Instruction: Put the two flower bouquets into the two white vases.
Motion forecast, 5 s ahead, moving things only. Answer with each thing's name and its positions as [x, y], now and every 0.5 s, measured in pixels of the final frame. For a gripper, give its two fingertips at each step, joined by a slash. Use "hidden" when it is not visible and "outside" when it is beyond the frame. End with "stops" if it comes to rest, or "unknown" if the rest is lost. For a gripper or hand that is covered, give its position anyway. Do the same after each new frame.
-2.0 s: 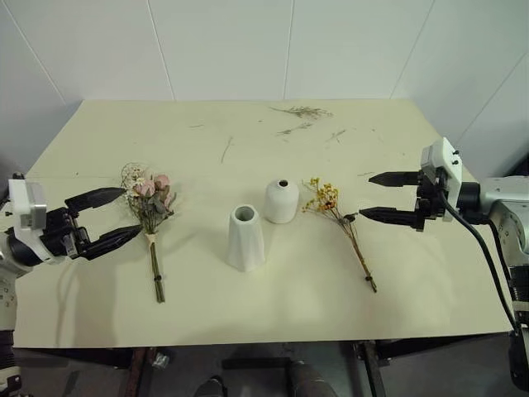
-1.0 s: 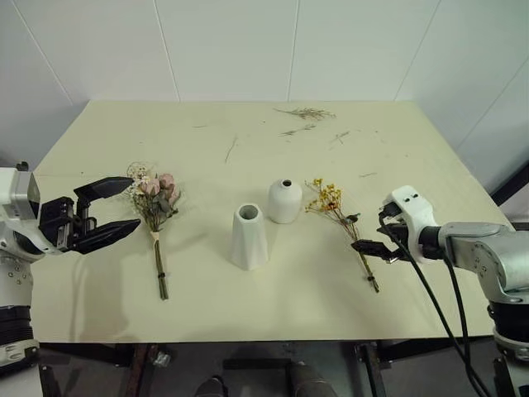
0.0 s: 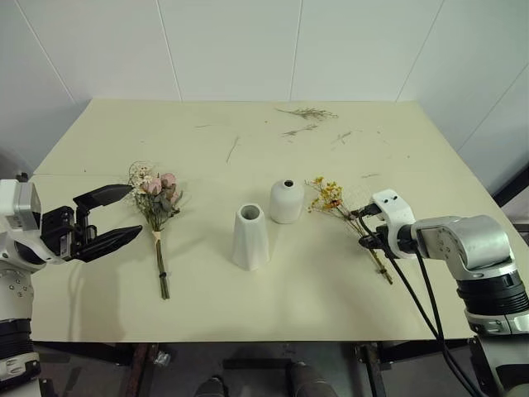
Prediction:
yellow flower bouquet: [345, 218] [318, 149] [308, 71] [264, 79] [259, 79] [255, 89] [256, 102] [257, 115] [258, 134] [252, 150] [252, 147]
left gripper: [133, 187]/[143, 227] [141, 185]/[148, 226] [130, 180]/[136, 219] [103, 164]/[111, 203] [103, 163]/[112, 201] [103, 162]/[112, 201] [107, 162]/[116, 201] [110, 163]/[119, 201] [113, 163]/[123, 201] [118, 164]/[129, 201] [122, 166]/[139, 198]
right gripper: [365, 238]/[360, 241] [340, 182]/[335, 184] [319, 119]/[314, 122] [279, 132]/[274, 135] [272, 133]/[267, 136] [269, 140]/[264, 142] [271, 149]/[265, 152] [272, 158]/[266, 161] [274, 167]/[267, 170] [282, 166]/[265, 177] [299, 166]/[274, 190]

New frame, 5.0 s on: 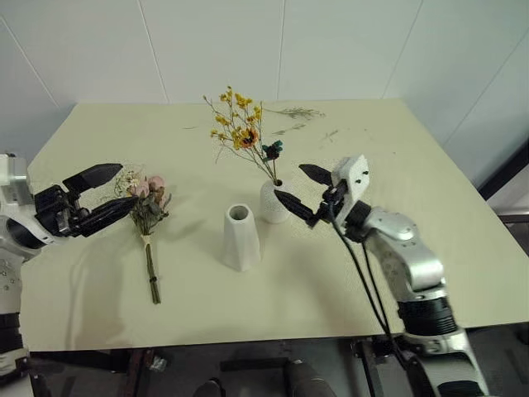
yellow flower bouquet: [252, 147] [256, 146] [264, 145] [269, 146] stops
pink rose bouquet: [152, 217] [152, 217] [152, 217] [161, 213] [162, 214] [163, 214] [160, 189] [140, 76] [195, 30] [237, 52] [241, 65]
left gripper: [122, 166]/[139, 198] [124, 204]/[155, 220] [154, 245]/[164, 246] [168, 244]/[177, 245] [172, 237]/[183, 235] [164, 235]/[172, 234] [165, 211]/[171, 212] [155, 119]/[161, 122] [213, 67]/[221, 71] [259, 110]/[264, 116] [263, 117]/[267, 123]
right gripper: [299, 166]/[274, 190] [319, 175]/[305, 209] [336, 179]/[336, 223] [339, 184]/[340, 227] [338, 182]/[338, 224] [340, 184]/[339, 225] [340, 184]/[339, 224] [339, 192]/[338, 233] [339, 192]/[337, 233] [342, 192]/[338, 233] [343, 196]/[340, 237]

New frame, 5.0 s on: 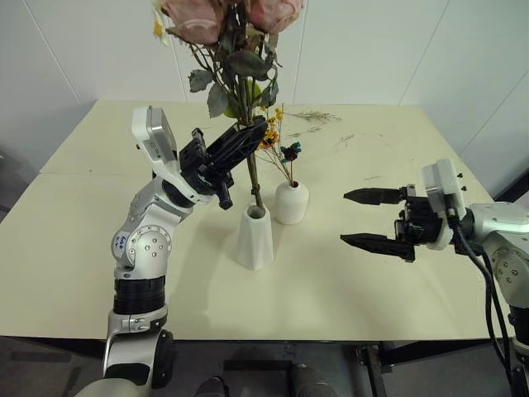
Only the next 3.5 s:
pink rose bouquet: [241, 65] [246, 80] [246, 91] [255, 100] [260, 101] [270, 116] [282, 139] [291, 158]
left gripper: [263, 117]/[267, 123] [263, 128]/[267, 134] [262, 140]/[266, 145] [268, 149]/[271, 153] [273, 147]/[277, 152] [271, 151]/[279, 163] [262, 156]/[276, 181] [245, 163]/[259, 198]
right gripper: [343, 196]/[340, 237] [362, 183]/[362, 227] [385, 182]/[385, 226] [405, 191]/[405, 236] stops

